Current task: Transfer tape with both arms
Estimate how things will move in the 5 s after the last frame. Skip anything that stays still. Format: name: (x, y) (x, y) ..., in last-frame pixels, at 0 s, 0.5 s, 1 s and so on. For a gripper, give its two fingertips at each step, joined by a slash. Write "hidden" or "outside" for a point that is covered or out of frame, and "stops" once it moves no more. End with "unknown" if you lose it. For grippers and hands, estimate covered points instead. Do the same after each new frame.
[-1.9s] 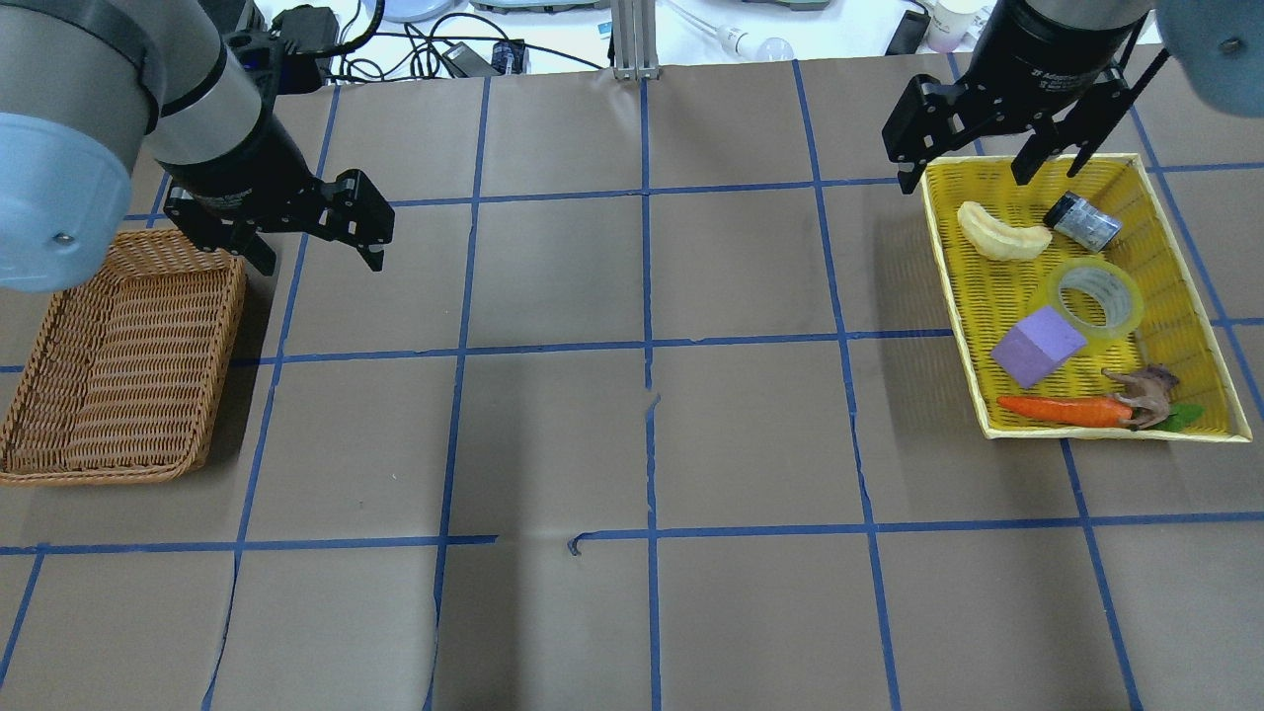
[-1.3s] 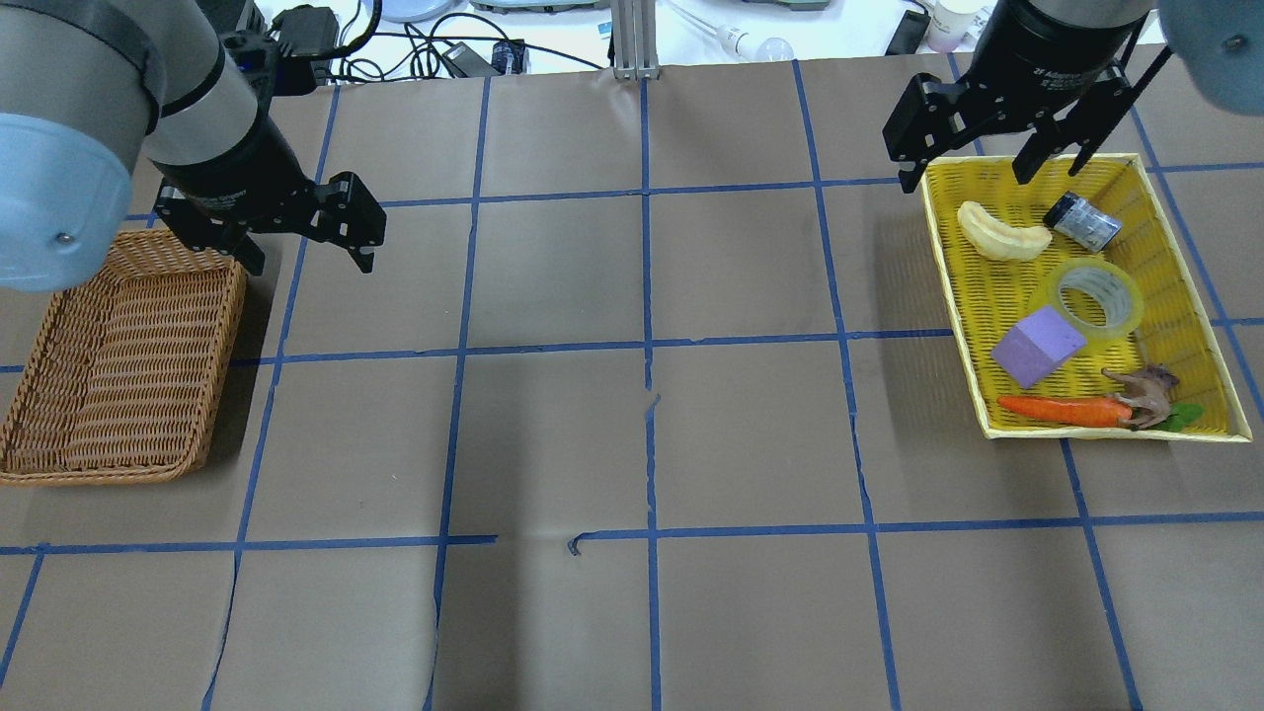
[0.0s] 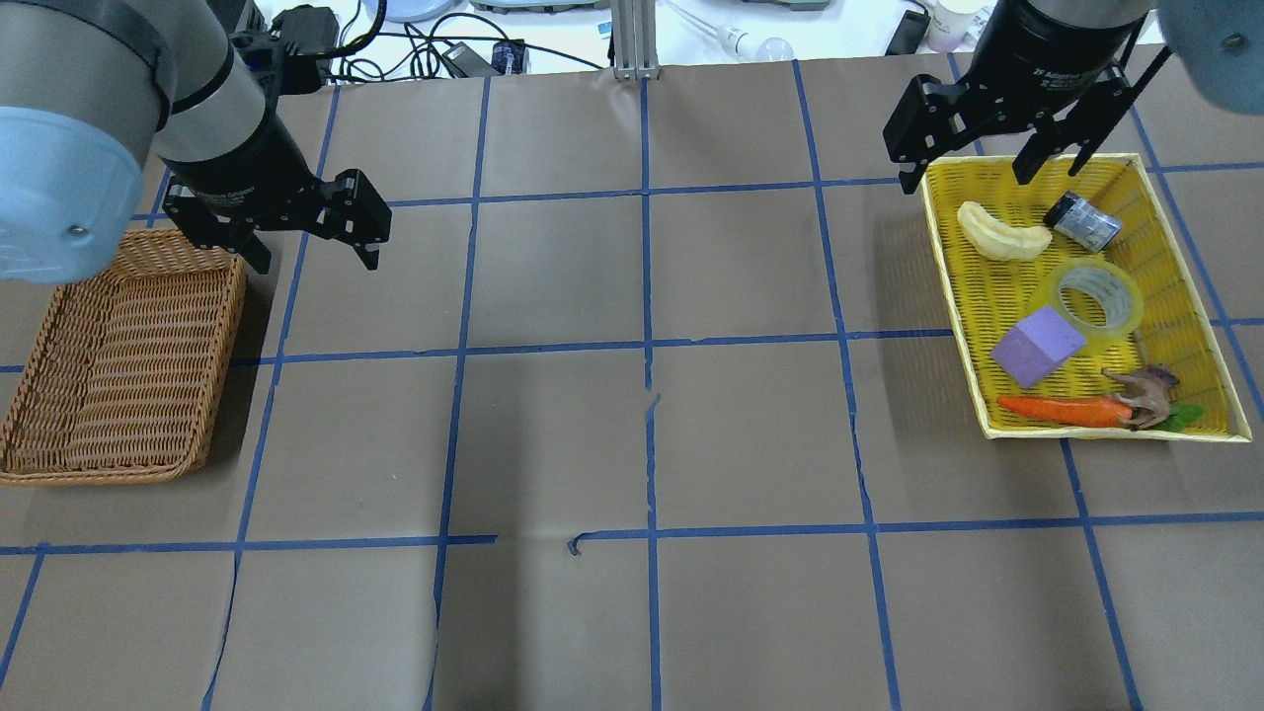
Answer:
yellow tape roll: (1094, 302) (1094, 302) (1094, 302) (1094, 302) (1094, 302) (1094, 302) (1094, 302) (1094, 302) (1094, 296) (1094, 285) (1086, 240)
robot's right gripper: (909, 184)/(1014, 176) (908, 185)/(1013, 177) (908, 185)/(1012, 176) (908, 183)/(1013, 174) (916, 170)/(1019, 160) (967, 164)/(1062, 142) (1059, 207)/(1129, 172) (1099, 254)/(1139, 218) (1092, 284)/(1123, 257) (1101, 281)/(1111, 273) (1117, 223)/(1129, 214)

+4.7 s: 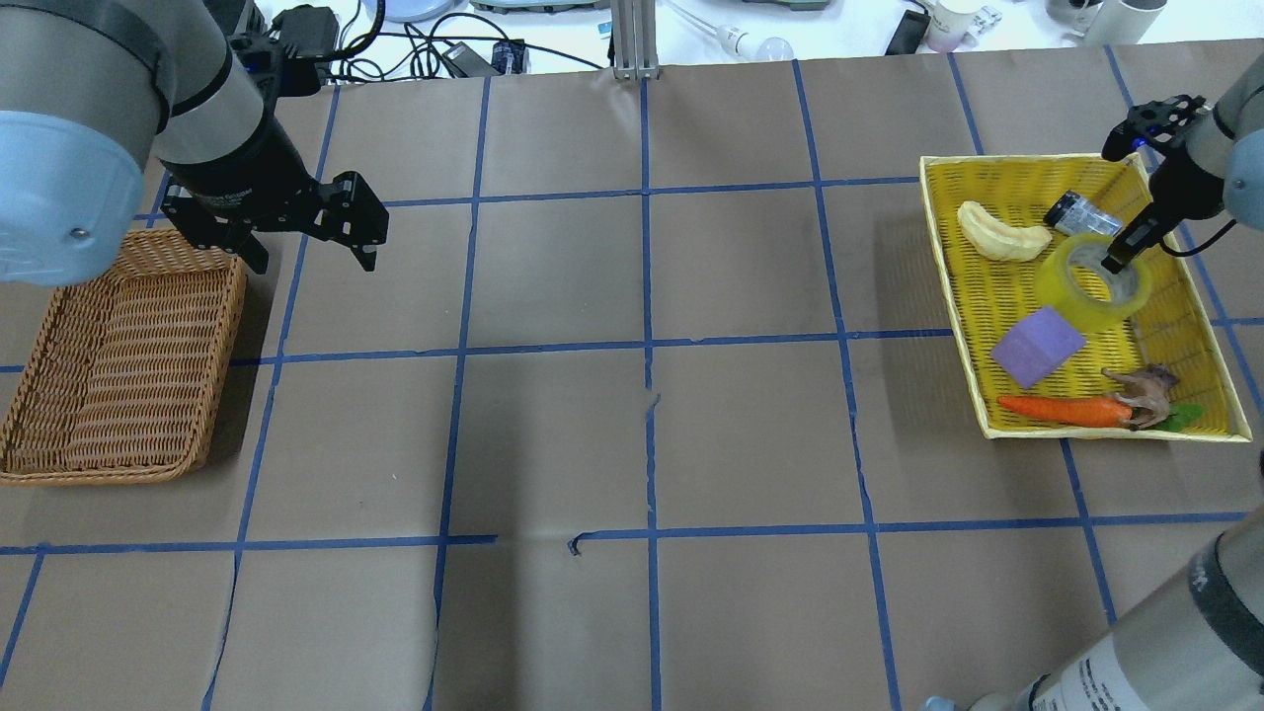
yellow tape roll: (1094, 280) (1056, 210) (910, 156) (765, 173) (658, 193) (646, 215) stops
robot's left gripper: (269, 266)/(368, 262) (267, 265)/(366, 261) (258, 259)/(358, 254) (251, 257)/(350, 253) (253, 259)/(352, 256) (254, 255)/(352, 252) (279, 230)/(370, 224) (369, 180)/(445, 167) (472, 154)/(542, 138) (540, 181)/(602, 166) (571, 209)/(631, 195)
robot's right gripper: (1111, 265)/(1121, 257) (1091, 185)/(1104, 176) (945, 143)/(960, 137) (768, 148)/(782, 145) (680, 186)/(694, 183) (672, 206)/(686, 203) (653, 183)/(705, 172) (698, 139)/(775, 123) (816, 176)/(907, 162) (845, 238)/(944, 224) (848, 221)/(949, 206)

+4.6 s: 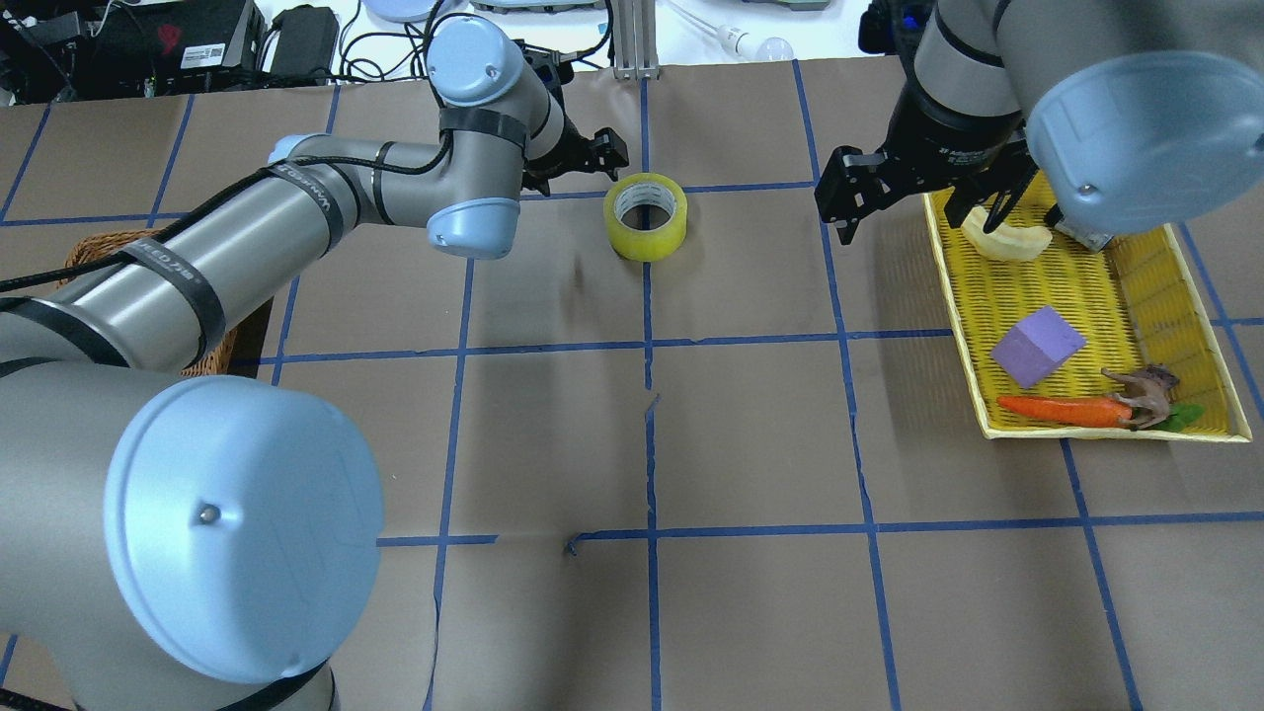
yellow tape roll: (646, 215) (647, 214) (648, 212) (620, 178) (468, 139) (276, 178) (128, 271) (137, 328) (136, 342) (134, 349) (132, 354)
robot's left gripper: (548, 187)/(609, 172) (575, 212)/(634, 199) (595, 220)/(631, 213) (585, 186)/(600, 183) (427, 137)/(444, 133) (229, 171)/(245, 169) (88, 263)/(104, 263) (77, 314)/(95, 315) (35, 300)/(95, 300) (71, 232)/(158, 224) (200, 204)/(295, 199)

